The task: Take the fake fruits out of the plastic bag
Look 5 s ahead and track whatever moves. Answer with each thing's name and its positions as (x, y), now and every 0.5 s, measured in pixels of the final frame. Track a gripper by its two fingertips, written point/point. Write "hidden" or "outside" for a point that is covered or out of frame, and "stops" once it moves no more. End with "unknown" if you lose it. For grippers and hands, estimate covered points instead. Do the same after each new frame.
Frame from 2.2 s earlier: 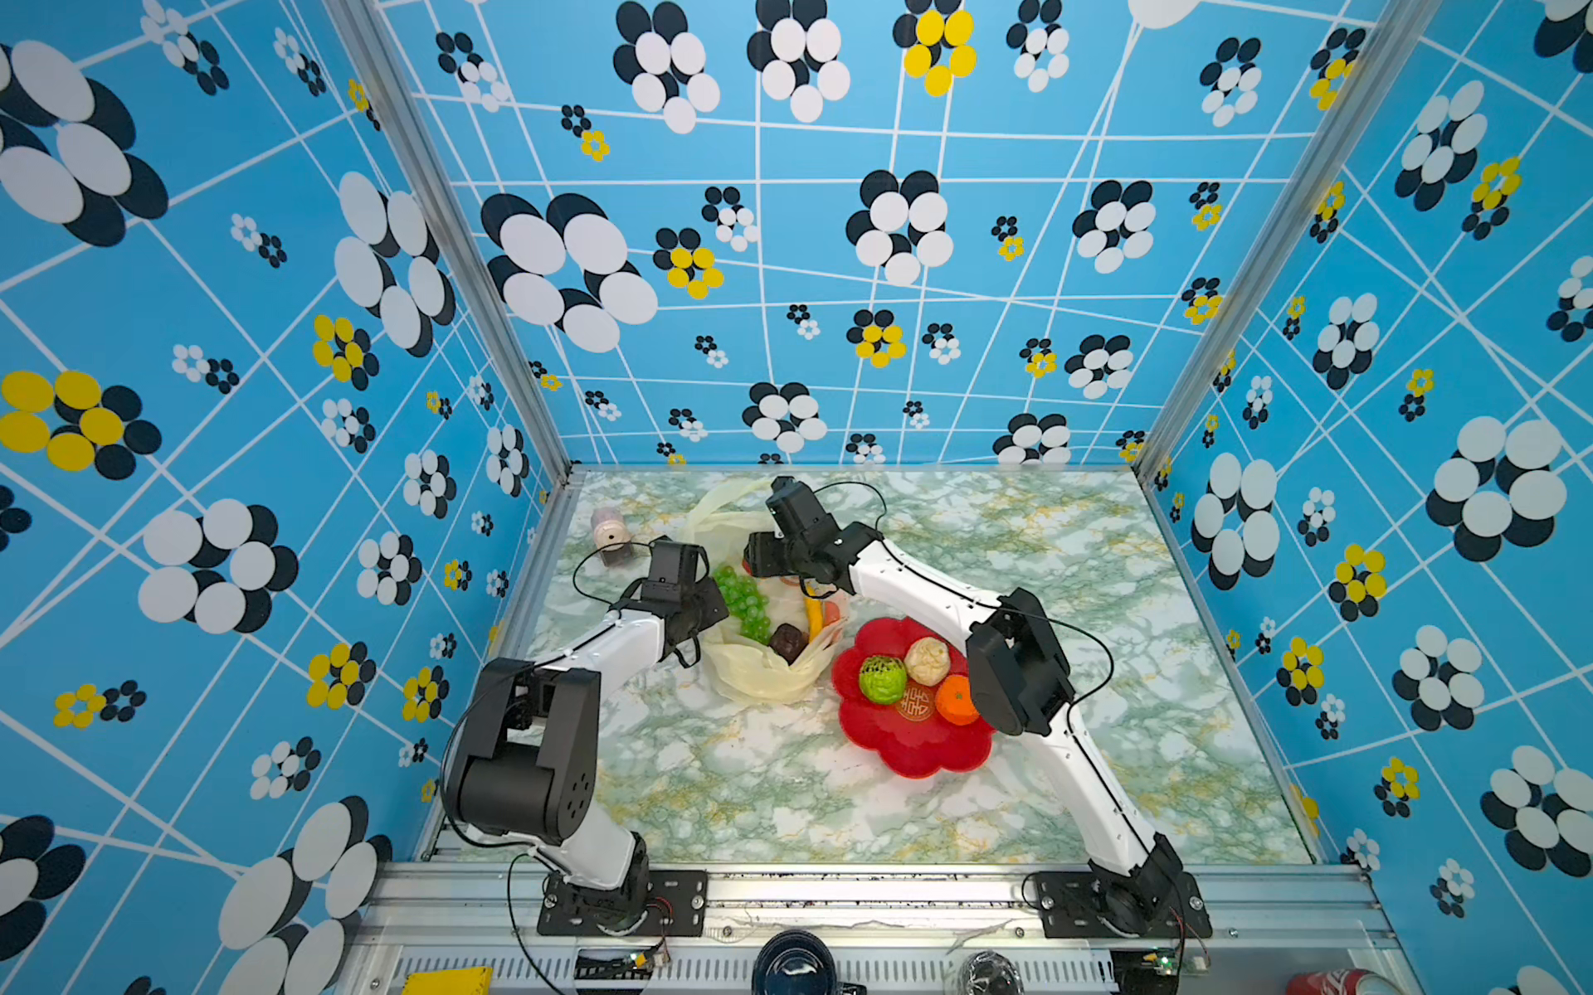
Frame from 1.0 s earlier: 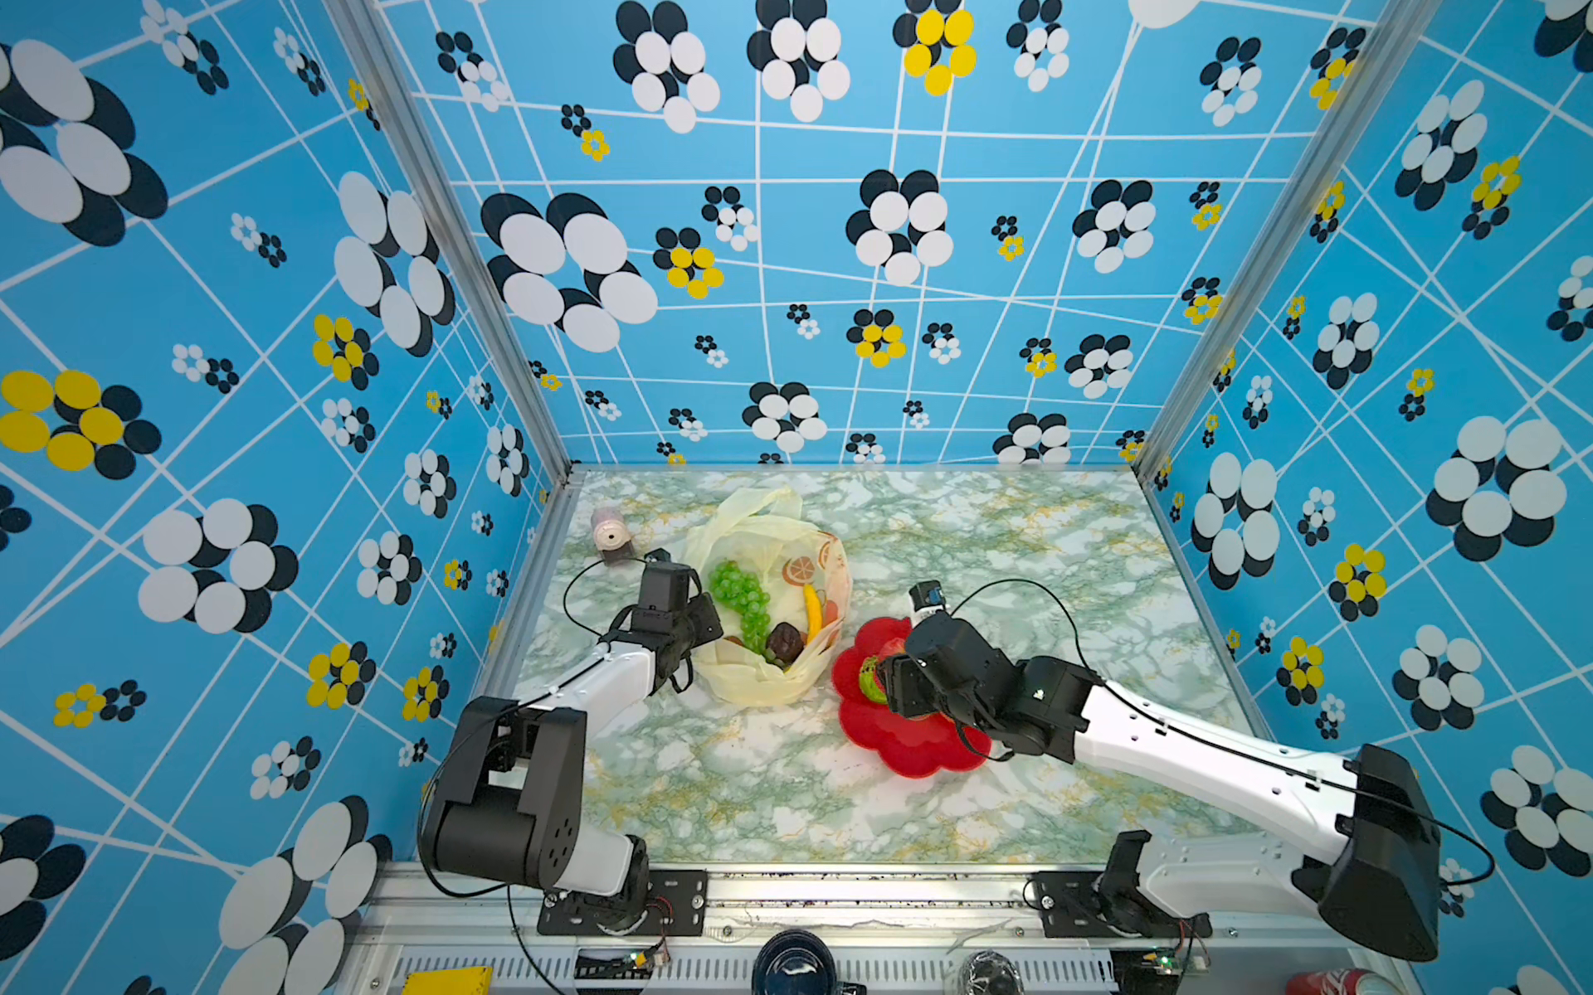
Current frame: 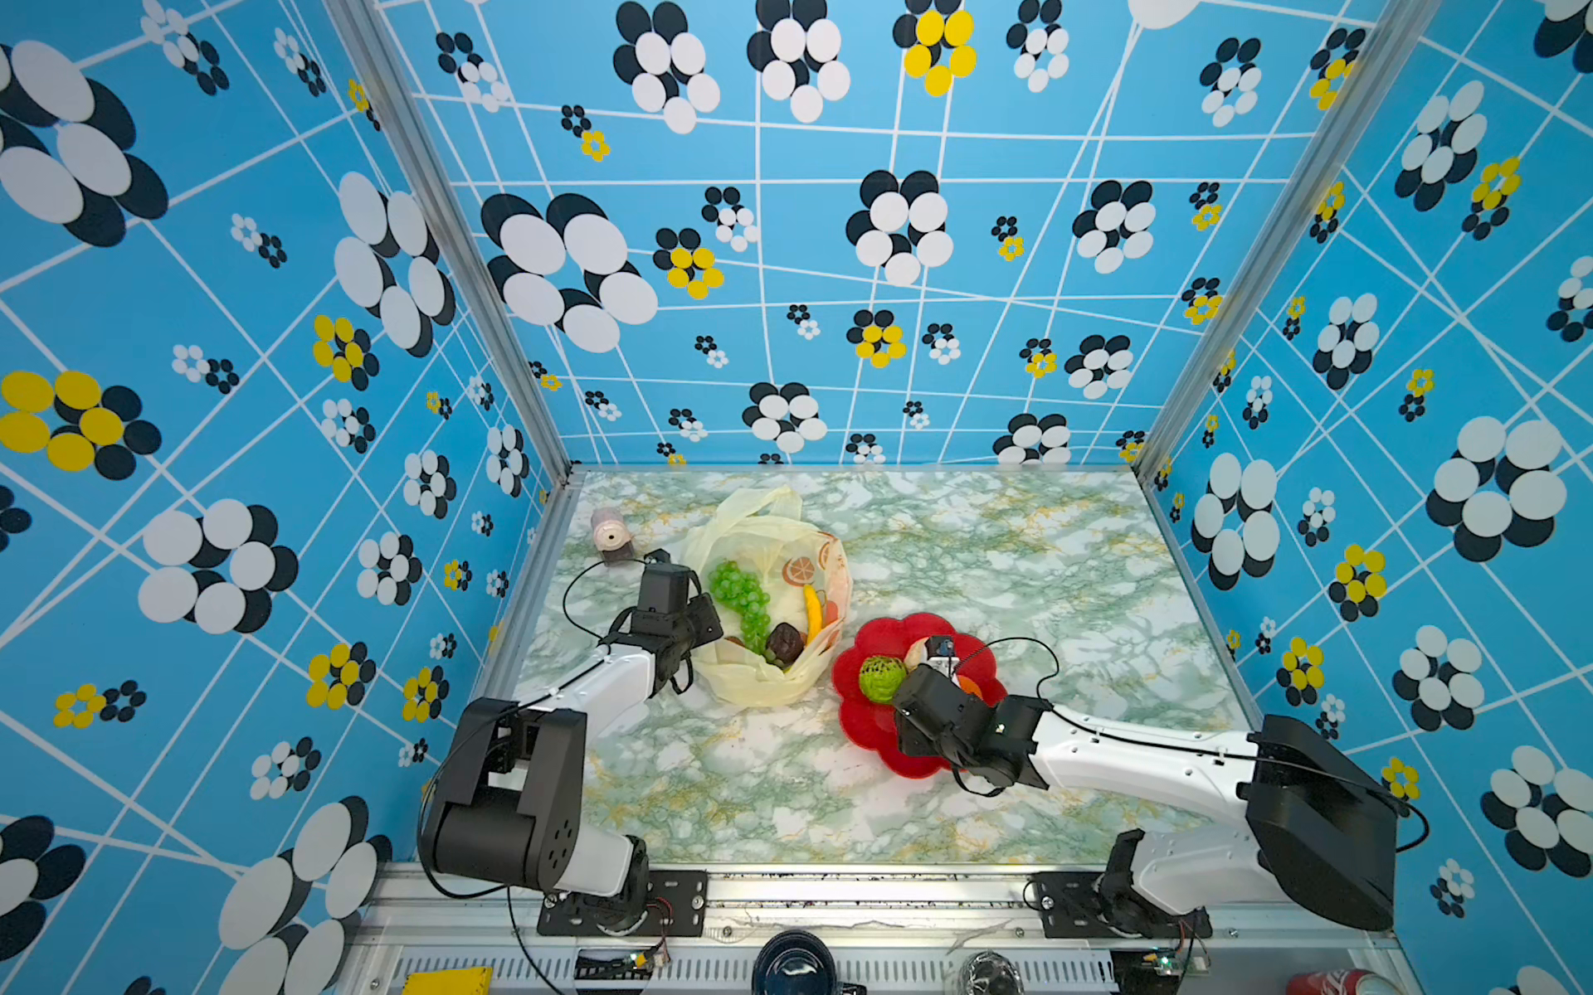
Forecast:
pale yellow plastic bag: (767, 599) (767, 599) (767, 599) (768, 599) (774, 595) (784, 572) (782, 567) (780, 565) (777, 570) (773, 579) (773, 582)
dark brown fruit: (784, 644) (784, 644) (784, 644) (785, 644) (787, 642) (774, 624) (771, 624) (769, 624) stops
yellow banana: (811, 617) (811, 617) (811, 617) (811, 617) (811, 619) (811, 614) hidden hidden hidden (777, 634) (780, 633)
green grape bunch: (742, 599) (742, 599) (742, 599) (742, 599) (744, 597) (759, 572) stops
left gripper: (709, 632)/(714, 627) (709, 632)/(714, 627) (709, 632)/(714, 627) (711, 628)/(716, 623) (722, 609)/(727, 604) (739, 557)/(752, 552) (737, 602)/(753, 593) (738, 636)/(754, 626) (731, 651)/(743, 643) (717, 659)/(724, 653) (709, 662)/(714, 657)
right gripper: (899, 734)/(911, 696) (895, 730)/(908, 693) (891, 727)/(906, 689) (889, 724)/(904, 686) (891, 724)/(906, 682) (866, 664)/(876, 629) (820, 638)/(819, 603) (789, 637)/(783, 602) (782, 647)/(774, 612) (782, 650)/(774, 615) (762, 643)/(753, 605)

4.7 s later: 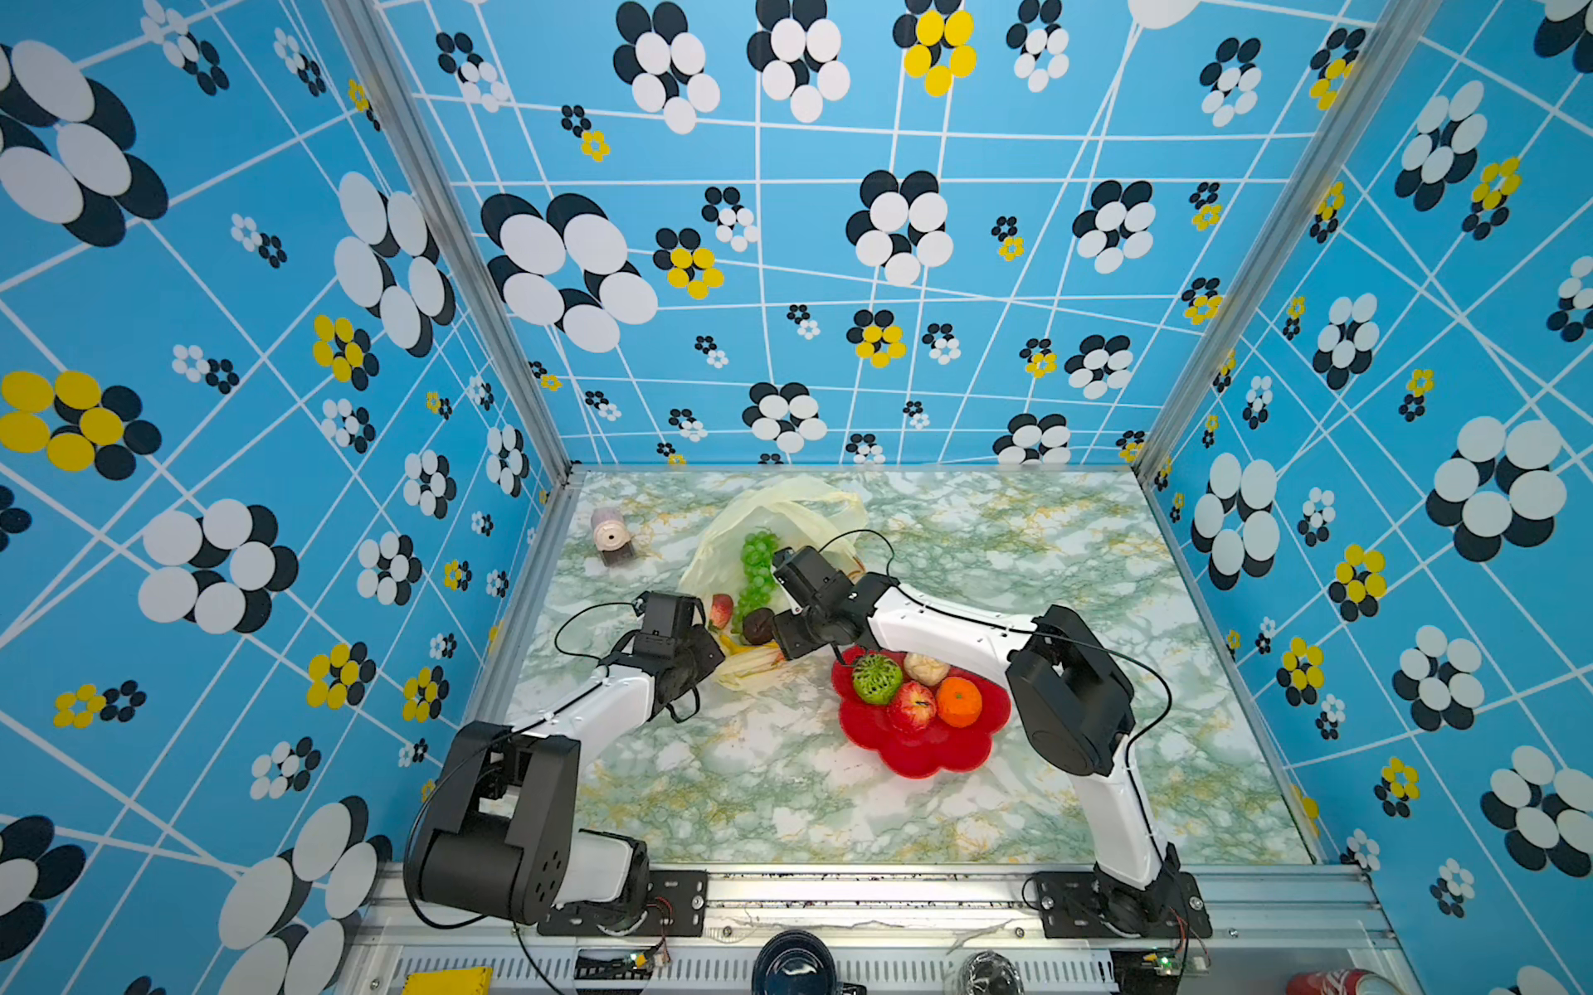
dark brown fruit: (759, 627) (757, 624) (754, 624) (754, 624) hidden hidden hidden (896, 622) (927, 634) (968, 650) (964, 652)
right gripper: (782, 652)/(774, 617) (749, 637)/(739, 597) (742, 642)/(739, 607) (742, 642)/(742, 607) (741, 642)/(741, 607) (740, 642)/(740, 607) (754, 634)/(752, 599) (848, 634)/(849, 601) (919, 647)/(924, 616) (962, 664)/(970, 635) (958, 666)/(965, 636)

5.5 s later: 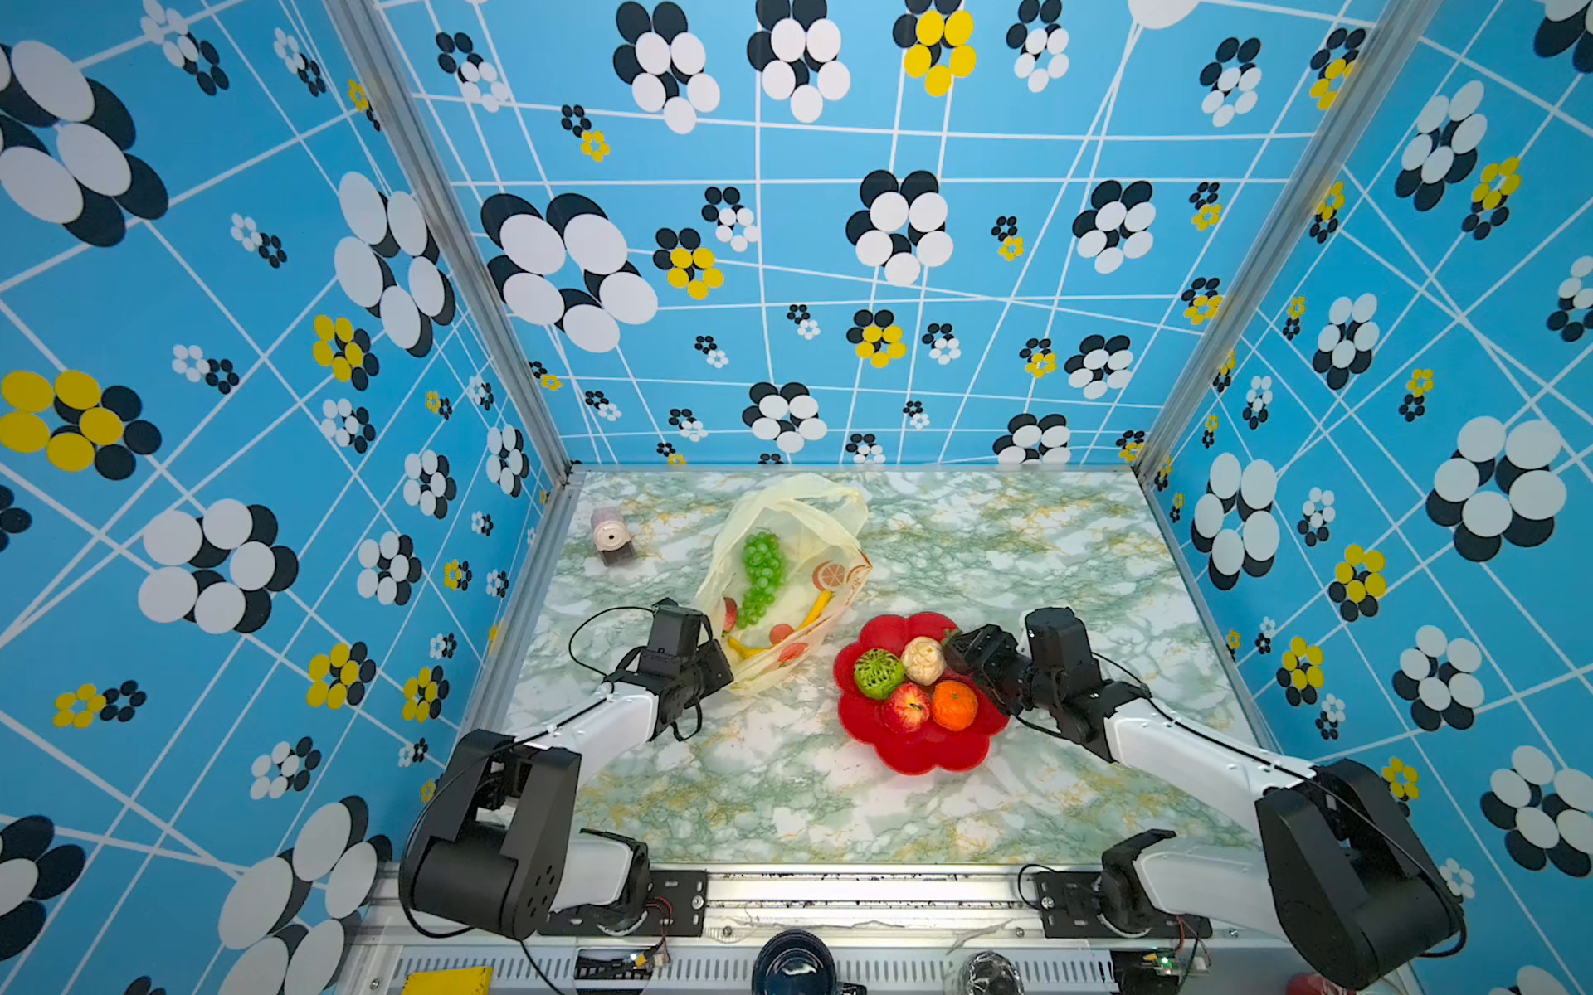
left gripper: (724, 672)/(729, 667) (724, 671)/(729, 666) (724, 669)/(729, 664) (724, 666)/(729, 661) (724, 657)/(729, 652) (718, 638)/(726, 630) (703, 641)/(713, 631) (697, 674)/(707, 664) (709, 677)/(714, 672) (714, 684)/(719, 679) (719, 686)/(724, 681)
right gripper: (953, 667)/(961, 637) (967, 677)/(974, 643) (981, 685)/(986, 645) (977, 680)/(981, 640) (925, 646)/(923, 610) (805, 628)/(803, 596) (771, 647)/(770, 612) (782, 662)/(777, 627) (799, 679)/(792, 642) (762, 642)/(757, 604) (743, 665)/(740, 625)

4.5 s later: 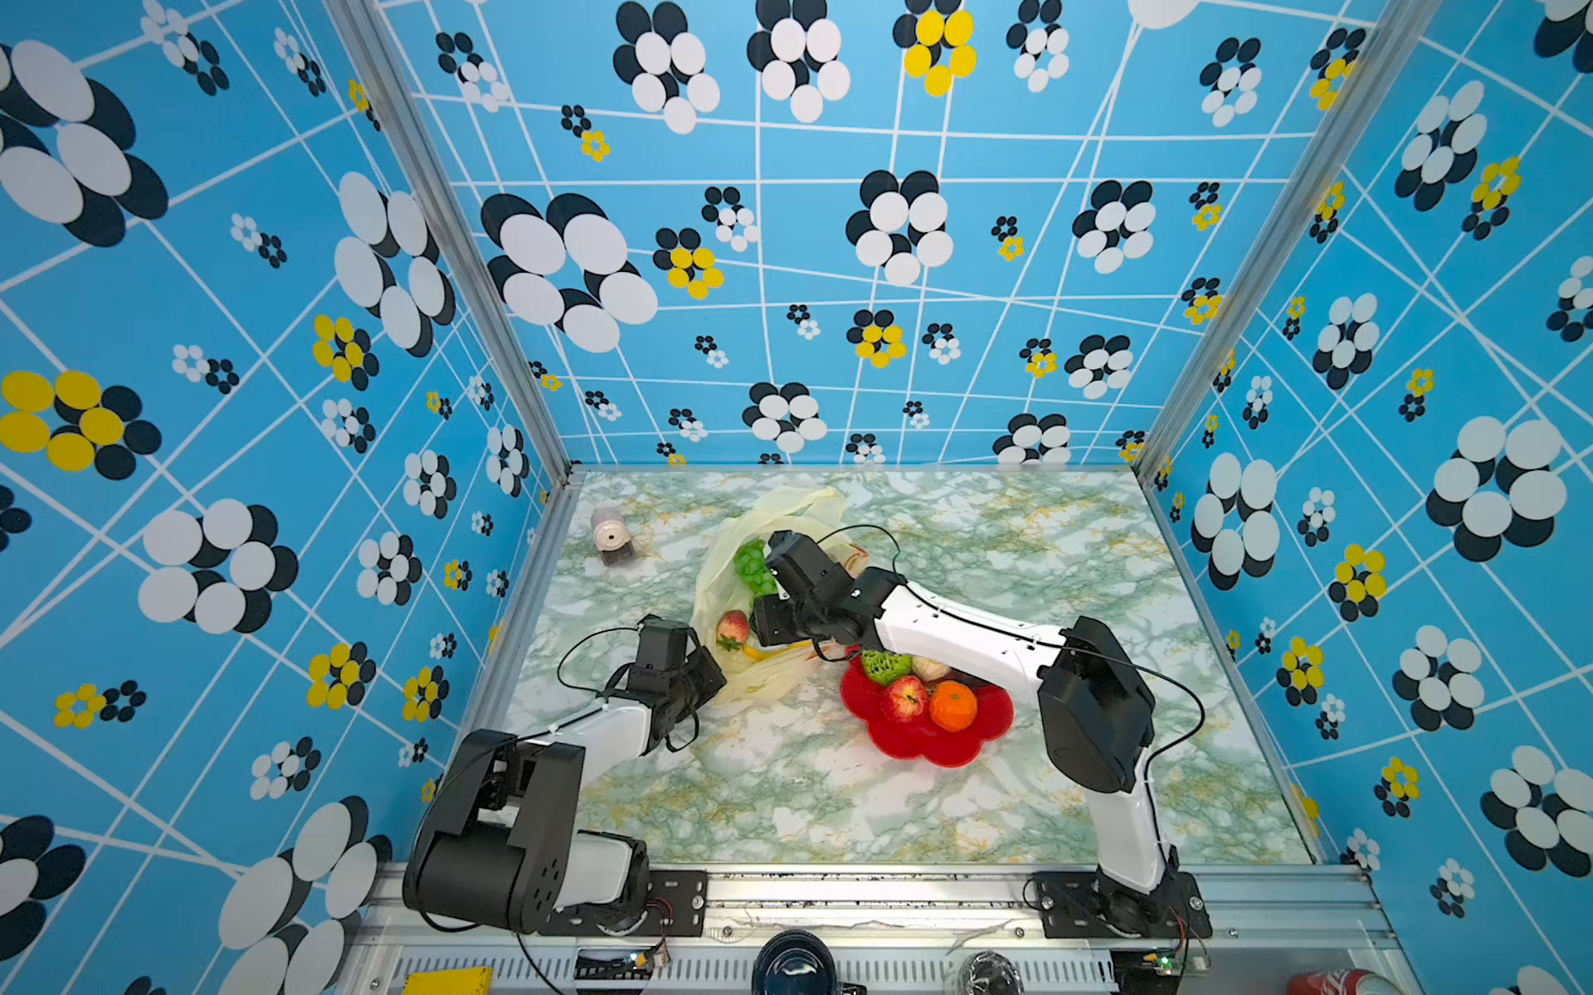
red strawberry: (732, 629) (734, 629) hidden hidden hidden (742, 617) (772, 612) (836, 624) hidden hidden hidden
right gripper: (762, 642)/(757, 604) (743, 665)/(740, 625) (729, 659)/(729, 621) (725, 657)/(727, 622) (727, 655)/(730, 622) (739, 644)/(747, 612) (774, 634)/(784, 602) (853, 652)/(867, 621) (920, 682)/(943, 658) (928, 684)/(954, 662) (926, 684)/(956, 664)

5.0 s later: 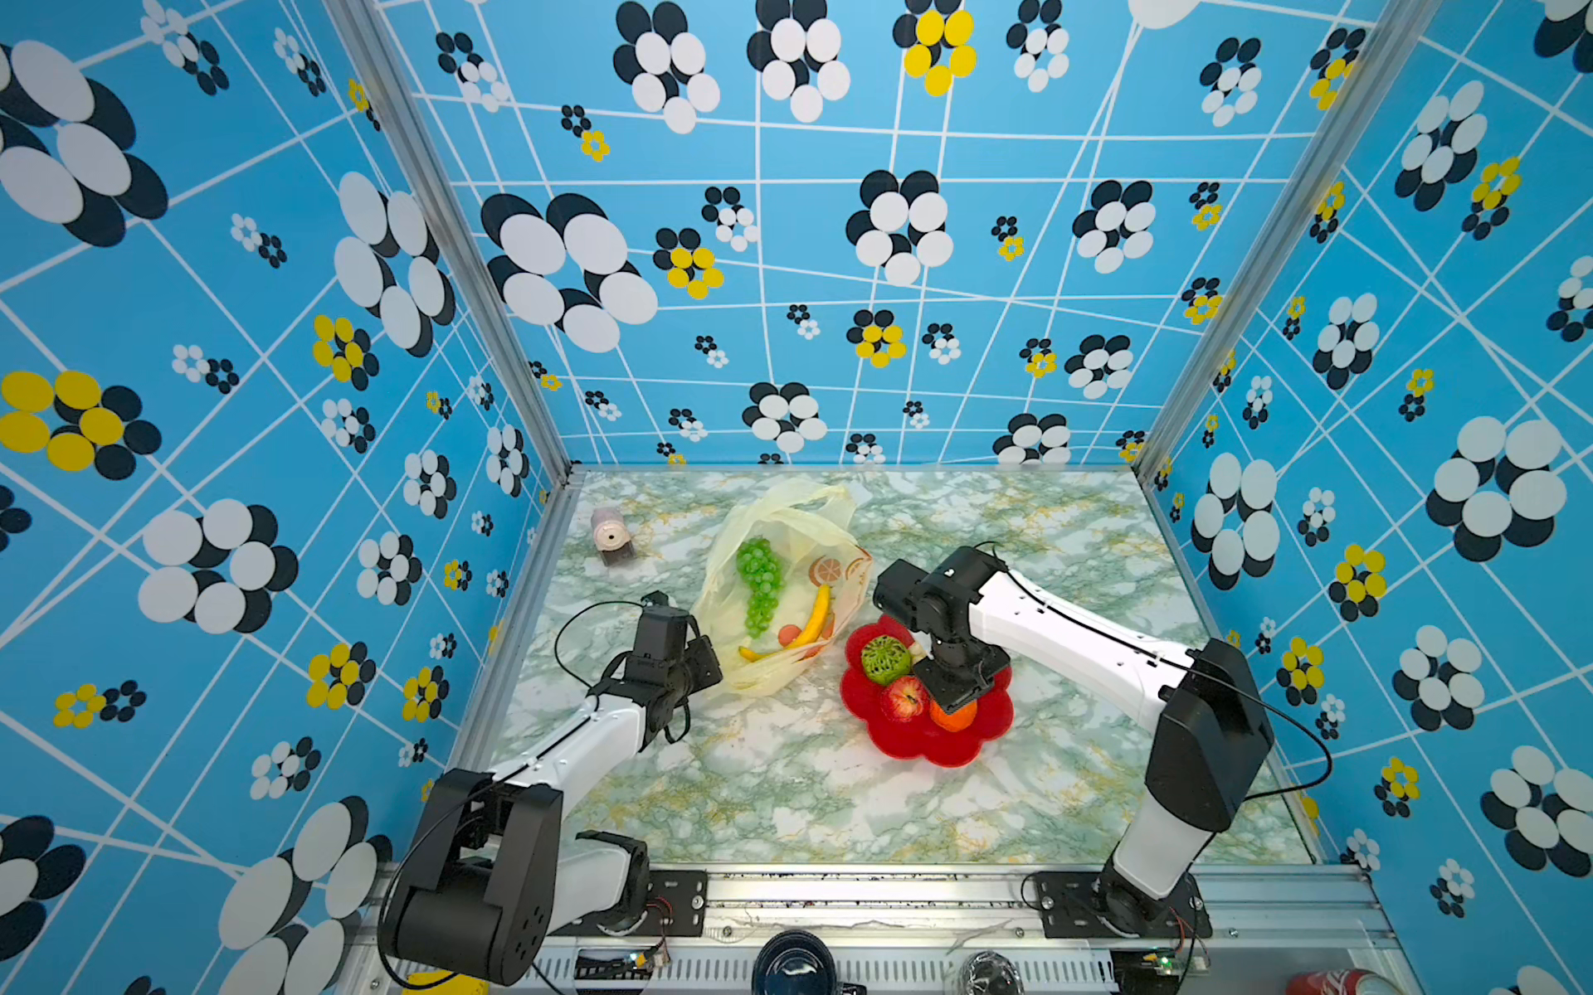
right gripper: (926, 684)/(956, 664) (921, 682)/(953, 662) (913, 677)/(953, 659) (888, 658)/(913, 634) (862, 639)/(873, 609) (838, 624)/(839, 589) (824, 619)/(825, 588) (809, 615)/(812, 587) (804, 622)/(821, 607) stops

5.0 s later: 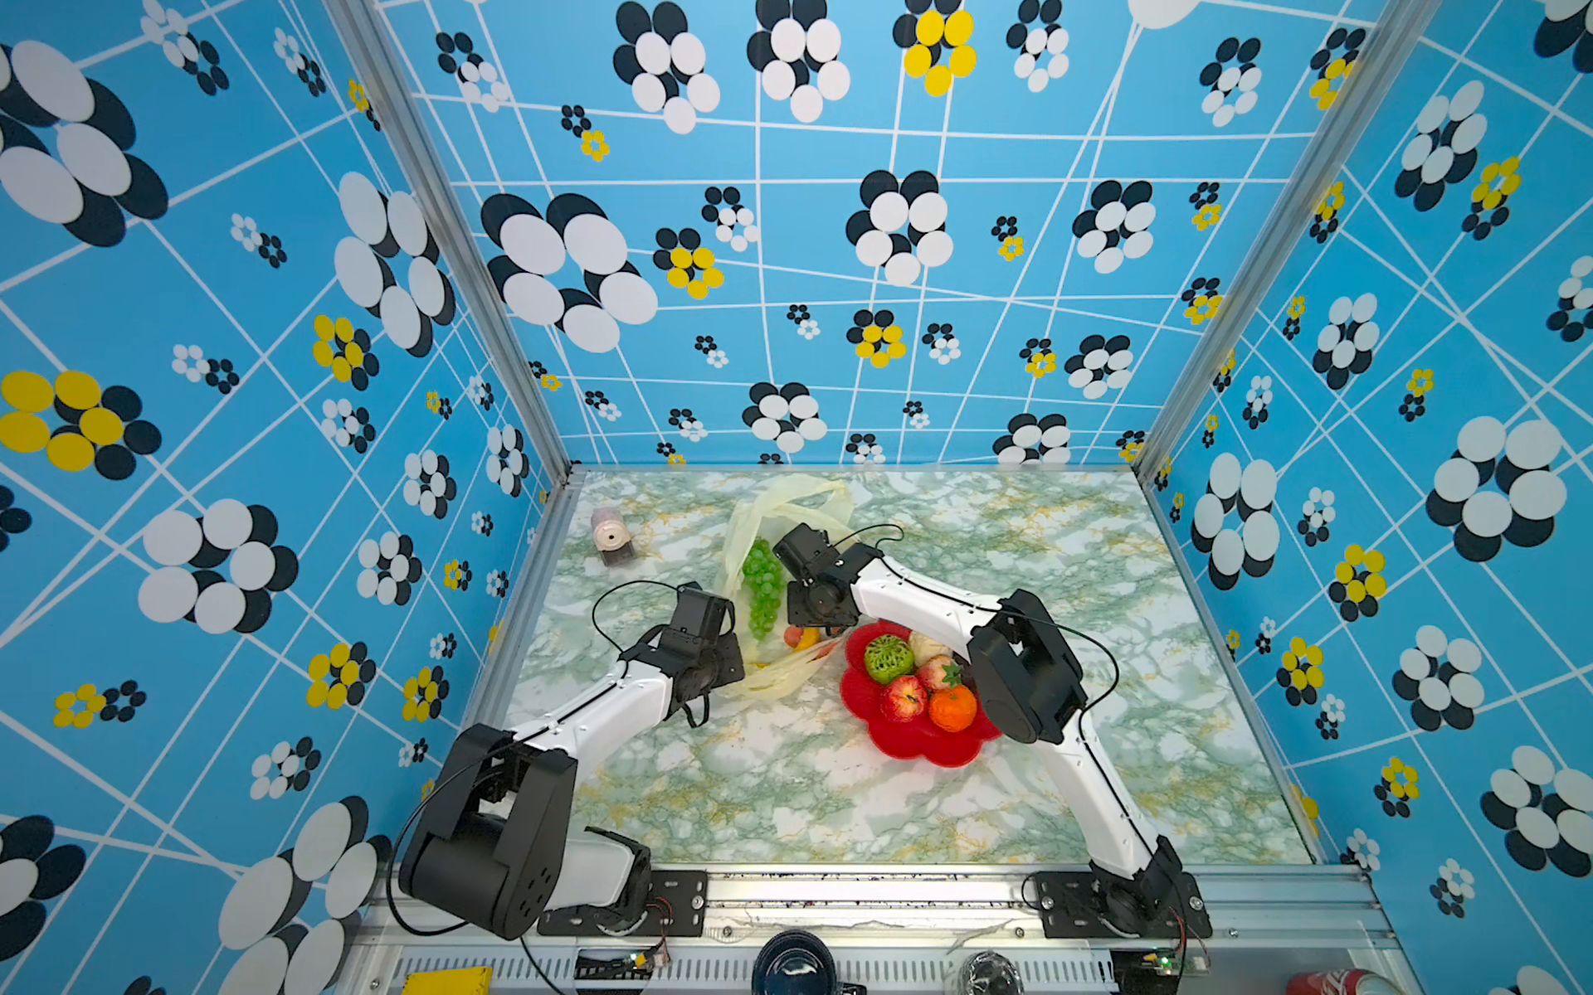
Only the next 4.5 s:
yellow banana: (801, 632) (801, 632) (799, 632) (810, 620) (892, 652) (982, 689) (997, 714) stops
right gripper: (796, 622)/(819, 617) (796, 617)/(814, 614) (799, 607)/(811, 607) (816, 589)/(828, 589) (898, 618)/(911, 618) (986, 657)/(998, 656) (997, 682)/(1010, 680) stops

